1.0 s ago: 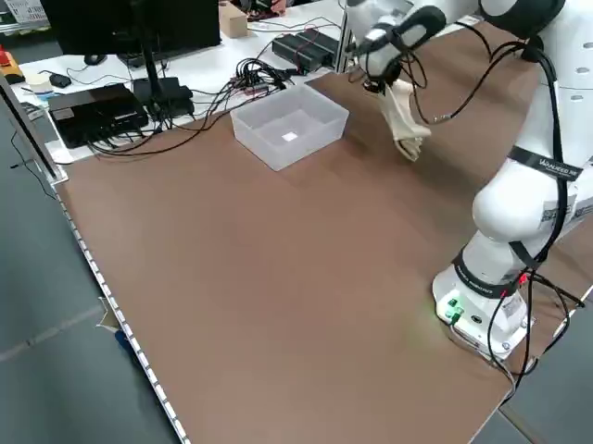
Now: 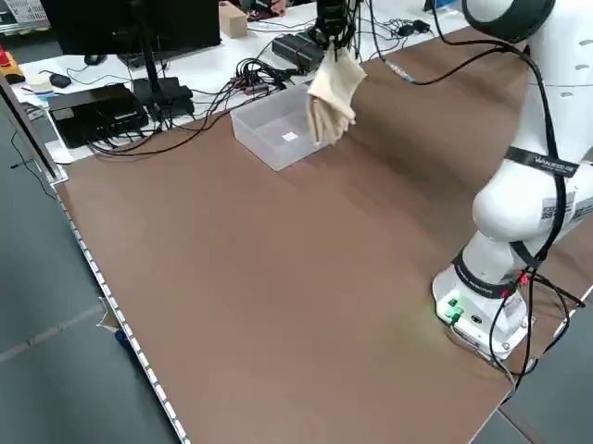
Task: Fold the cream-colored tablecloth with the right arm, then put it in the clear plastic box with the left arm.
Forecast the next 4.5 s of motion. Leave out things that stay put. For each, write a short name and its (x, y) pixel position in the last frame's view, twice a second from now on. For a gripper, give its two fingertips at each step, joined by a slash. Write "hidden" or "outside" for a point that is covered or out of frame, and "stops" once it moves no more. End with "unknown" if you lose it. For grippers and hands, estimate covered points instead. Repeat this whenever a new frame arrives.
cream-colored tablecloth: (333, 97) (318, 103) (303, 110) (290, 115) (283, 117) stops
black robot gripper: (334, 57)/(337, 57) (323, 69)/(327, 68) (312, 80)/(317, 79) (302, 88)/(309, 88) (291, 82)/(313, 91) outside outside outside (345, 20)/(378, 22) (332, 23)/(362, 18)

